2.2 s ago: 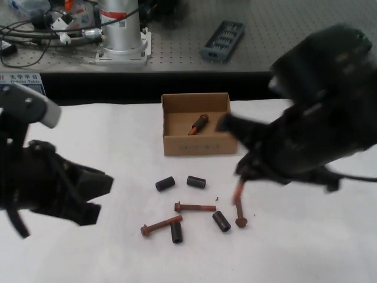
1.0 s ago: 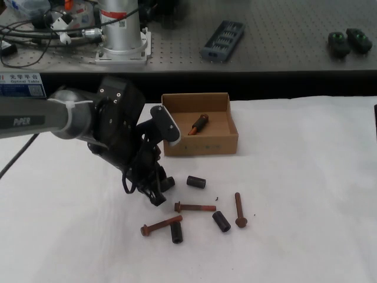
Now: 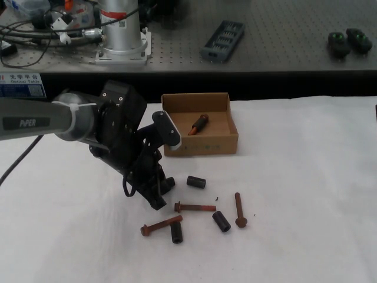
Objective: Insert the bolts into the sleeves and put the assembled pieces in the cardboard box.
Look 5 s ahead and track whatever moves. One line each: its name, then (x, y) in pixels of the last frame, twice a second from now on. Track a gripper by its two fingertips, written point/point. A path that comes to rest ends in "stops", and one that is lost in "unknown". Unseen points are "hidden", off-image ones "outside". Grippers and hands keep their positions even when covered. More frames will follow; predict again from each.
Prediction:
rusty bolt: hidden hidden (321, 133) (209, 119) (194, 111) (180, 104) (184, 101) (186, 99) (183, 96) (180, 93) (177, 90)
black sleeve: (165, 184) (153, 175) (131, 203) (151, 176) (157, 162) (163, 148) (167, 146) (168, 146) (168, 145) (167, 139) (166, 132)
left gripper: (166, 189)/(161, 180) (153, 181)/(148, 171) (133, 211)/(128, 201) (155, 187)/(153, 178) (161, 174)/(159, 165) (167, 161)/(165, 152) (172, 160)/(169, 151) (173, 160)/(170, 151) (173, 159)/(170, 150) (172, 152)/(169, 144) (172, 144)/(169, 136)
right gripper: outside outside (311, 122)/(315, 114) (203, 106)/(207, 101) (188, 98)/(192, 93) (173, 89)/(177, 86) (177, 86)/(181, 83) (179, 84)/(183, 81) (175, 82)/(179, 78) (172, 79)/(176, 76) (170, 77)/(174, 73)

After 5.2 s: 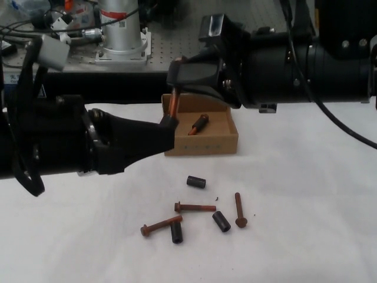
rusty bolt: (176, 89) (177, 83) (177, 76) (177, 70) (173, 72) (158, 67) (155, 73) (176, 87) (189, 102) (191, 120) (175, 128)
black sleeve: (166, 129) (166, 122) (166, 116) (166, 109) (167, 92) (159, 62) (159, 57) (180, 75) (192, 97) (191, 119) (175, 127)
left gripper: (171, 140)/(169, 133) (172, 134)/(170, 126) (173, 127)/(170, 120) (173, 120)/(171, 113) (175, 106)/(172, 99) (166, 75)/(163, 70) (164, 71)/(160, 65) (184, 86)/(177, 81) (196, 98)/(186, 93) (197, 109)/(183, 104) (190, 102)/(174, 97)
right gripper: (168, 75)/(173, 72) (169, 70)/(173, 68) (170, 65)/(174, 64) (171, 60)/(175, 60) (167, 62)/(170, 64) (161, 95)/(177, 105) (197, 129)/(216, 138) (285, 133)/(299, 138) (330, 126)/(342, 131) (337, 122)/(349, 127) (340, 123)/(351, 128)

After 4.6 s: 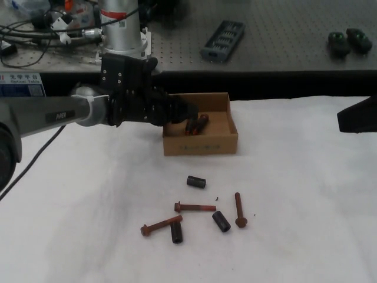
rusty bolt: (191, 123) (174, 128) (177, 129) (186, 129) stops
black sleeve: (191, 123) (174, 128) (177, 129) (186, 129) stops
left gripper: (197, 111)/(182, 107) (186, 97)/(171, 92) (147, 89)/(135, 83) (107, 166)/(99, 153) (90, 185)/(88, 176) (87, 177)/(86, 168) (85, 167)/(84, 159) (87, 151)/(86, 143) (88, 139)/(87, 131) (89, 136)/(88, 129) (89, 134)/(88, 127)
right gripper: (339, 121)/(350, 127) (340, 124)/(352, 129) (346, 141)/(357, 145) (349, 155)/(361, 159) (299, 159)/(307, 164) (272, 174)/(283, 174) (250, 184)/(261, 181) (246, 173)/(252, 175) (240, 162)/(243, 169) (239, 179)/(250, 187) (236, 196)/(254, 204)

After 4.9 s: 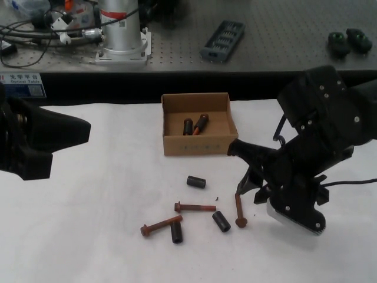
rusty bolt: (240, 210) (240, 210) (240, 210) (241, 209) (246, 204) (261, 204) (276, 203) (286, 200) stops
left gripper: (89, 134)/(88, 127) (89, 134)/(88, 127) (89, 134)/(88, 127) (88, 140)/(87, 133) (89, 155)/(88, 147) (100, 170)/(97, 159) (111, 185)/(106, 172) (159, 216)/(143, 215) (179, 229)/(160, 233) (183, 230)/(163, 235) (188, 237)/(168, 240)
right gripper: (238, 192)/(256, 201) (232, 205)/(248, 212) (232, 210)/(245, 215) (236, 210)/(244, 212) (239, 206)/(249, 208) (255, 207)/(264, 204) (271, 207)/(279, 200) (279, 206)/(287, 197) stops

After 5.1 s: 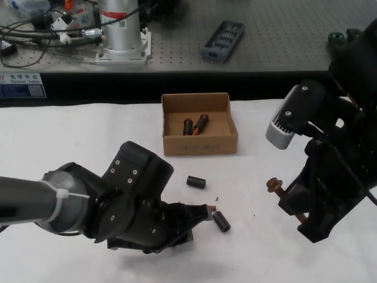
rusty bolt: (288, 201) (288, 201) (288, 201) (281, 191) (243, 140) (215, 106) (201, 97) (187, 88) (181, 85) (181, 83) (182, 81)
black sleeve: hidden hidden hidden hidden hidden (181, 177) (177, 158) (173, 139) (172, 131) (169, 129) (169, 127)
left gripper: (190, 239)/(169, 242) (187, 235)/(170, 238) (185, 232)/(172, 235) (183, 226)/(173, 227) (185, 207)/(177, 203) (184, 189)/(177, 181) (180, 170)/(174, 163) (175, 152)/(171, 145) (174, 144)/(170, 137) (171, 141)/(167, 134) (172, 139)/(168, 131)
right gripper: (280, 206)/(289, 197) (280, 206)/(289, 197) (280, 206)/(289, 197) (273, 195)/(281, 187) (236, 142)/(242, 136) (209, 106)/(213, 101) (195, 97)/(200, 93) (182, 87)/(186, 84) (177, 82)/(181, 80) (177, 80)/(181, 77) (177, 78)/(181, 76)

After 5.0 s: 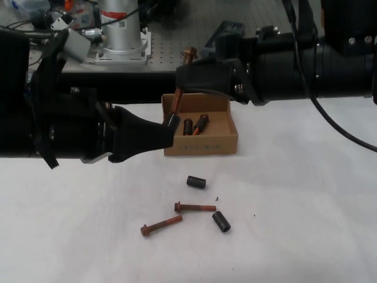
rusty bolt: (182, 81) (182, 80) (182, 79) (182, 78) (182, 78) (182, 77) (177, 77) (170, 79) (177, 76) (185, 87) (192, 103)
black sleeve: (169, 127) (169, 126) (169, 125) (170, 117) (172, 105) (174, 96) (174, 83) (174, 66) (181, 67) (188, 80) (194, 98)
left gripper: (172, 139)/(168, 131) (172, 138)/(168, 130) (172, 137)/(167, 130) (173, 129)/(169, 122) (175, 118)/(171, 111) (177, 110)/(173, 103) (176, 98)/(171, 92) (175, 82)/(170, 77) (182, 79)/(175, 75) (190, 90)/(182, 86) (197, 106)/(188, 102)
right gripper: (177, 78)/(181, 76) (177, 77)/(181, 75) (177, 75)/(181, 74) (178, 75)/(182, 73) (178, 74)/(182, 73) (179, 73)/(184, 73) (181, 87)/(190, 95) (205, 118)/(218, 131) (264, 133)/(274, 142) (290, 133)/(298, 141) (293, 127)/(301, 133)

